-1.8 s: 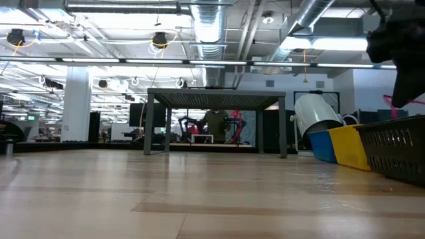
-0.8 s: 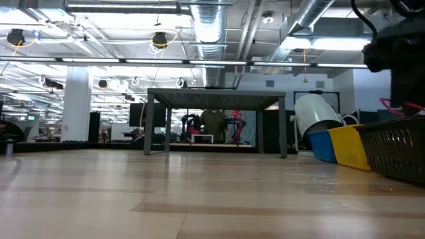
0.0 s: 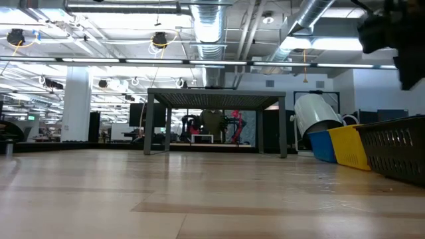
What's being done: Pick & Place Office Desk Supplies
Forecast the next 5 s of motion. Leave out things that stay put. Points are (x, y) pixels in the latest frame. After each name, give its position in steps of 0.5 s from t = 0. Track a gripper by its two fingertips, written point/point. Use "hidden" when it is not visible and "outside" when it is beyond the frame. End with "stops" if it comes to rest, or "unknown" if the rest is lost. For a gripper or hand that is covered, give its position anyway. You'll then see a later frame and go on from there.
robot's right gripper: (406, 82)/(408, 90) (389, 68)/(393, 78) (402, 32)/(404, 36) (378, 71)/(381, 72) (358, 84)/(376, 84) (342, 107)/(358, 108) (327, 108)/(340, 112) (359, 75)/(380, 84) (365, 97)/(392, 103) (366, 112)/(395, 116) (377, 116)/(406, 118)

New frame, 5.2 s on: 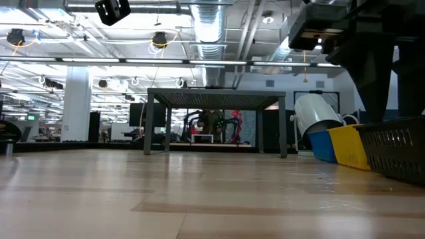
black plastic basket: (401, 149) (401, 149) (398, 149) (392, 147) (381, 138) (371, 127) (359, 119) (351, 117) (337, 118) (316, 120) (295, 124)
robot's left gripper: outside outside outside outside outside outside outside (159, 0)/outside outside outside outside
robot's right gripper: (377, 124)/(406, 126) (357, 125)/(382, 128) (355, 147)/(381, 149) (367, 147)/(369, 147) (354, 131)/(355, 131) (337, 121)/(338, 122) (352, 99)/(352, 100) (348, 99)/(347, 100) (328, 109)/(327, 110) (325, 107)/(325, 108) (296, 121)/(296, 122)

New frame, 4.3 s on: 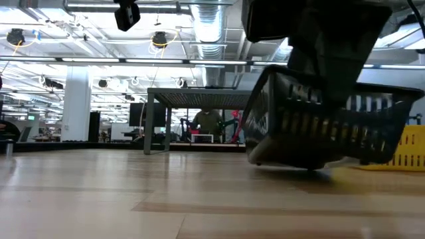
black plastic basket: (327, 118) (299, 122) (290, 127) (280, 133) (282, 146) (280, 146) (274, 138) (268, 130) (269, 118) (290, 80) (280, 41)
robot's left gripper: outside outside outside outside outside (168, 1)/(168, 1) (169, 1)/(169, 0) (169, 2)/(169, 1) outside outside outside
robot's right gripper: (331, 108)/(330, 108) (307, 112)/(307, 113) (282, 124)/(281, 125) (288, 122)/(285, 128) (318, 126)/(308, 139) (311, 138)/(302, 143) (299, 177)/(291, 179) (273, 173)/(273, 173) (291, 127)/(291, 127) (325, 85)/(325, 85) (297, 27)/(297, 27)

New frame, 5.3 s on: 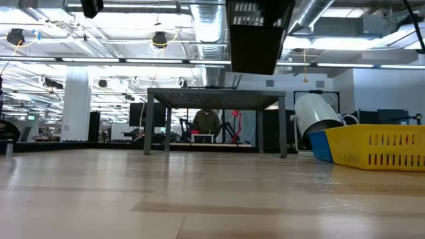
black plastic basket: (260, 31) (247, 40) (250, 58) (250, 72) (251, 75) (251, 78) stops
robot's right gripper: (268, 29)/(268, 29) (248, 40)/(248, 40) (256, 58)/(256, 58) (258, 75)/(258, 75) (256, 82)/(256, 82) (259, 92)/(259, 92) (261, 90)/(261, 90) (263, 89)/(261, 91) (252, 67)/(251, 70) (260, 34)/(263, 38) (309, 23)/(315, 27)

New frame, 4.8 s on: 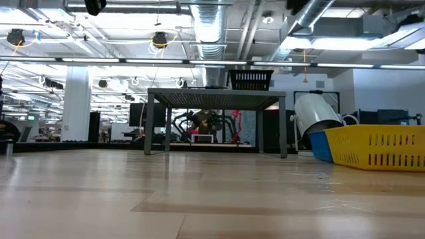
yellow plastic basket: (379, 147) (379, 147) (379, 147) (379, 147) (379, 147) (354, 141) (329, 136) (293, 133) (250, 132) (207, 130) (192, 129)
blue plastic basket: (349, 147) (349, 147) (349, 147) (349, 147) (349, 147) hidden hidden hidden hidden (339, 146) (339, 146)
robot's right gripper: (285, 12)/(290, 16) (327, 45)/(334, 48) (328, 90)/(344, 88) (320, 113)/(344, 109) (326, 137)/(347, 135) (324, 146)/(336, 145) (315, 144)/(316, 144) (257, 96)/(258, 96) (250, 127)/(250, 127) (212, 129)/(212, 129) (200, 129)/(200, 129)

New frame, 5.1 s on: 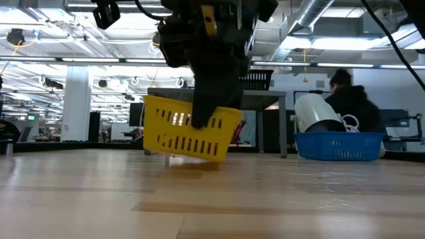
yellow plastic basket: (191, 129) (185, 143) (185, 143) (185, 143) (185, 143) (185, 143) (185, 143) (183, 133) (180, 121) (173, 89) (159, 27)
robot's left gripper: outside outside outside outside (162, 30)/(145, 12) (171, 98)/(154, 85) (180, 138)/(167, 137) (187, 155)/(181, 156) (171, 165)/(171, 165) (164, 95)/(164, 95) (153, 32)/(153, 32)
robot's right gripper: (199, 128)/(199, 128) (190, 114)/(196, 127) (176, 49)/(187, 73) outside/(269, 4) outside outside outside outside outside outside outside

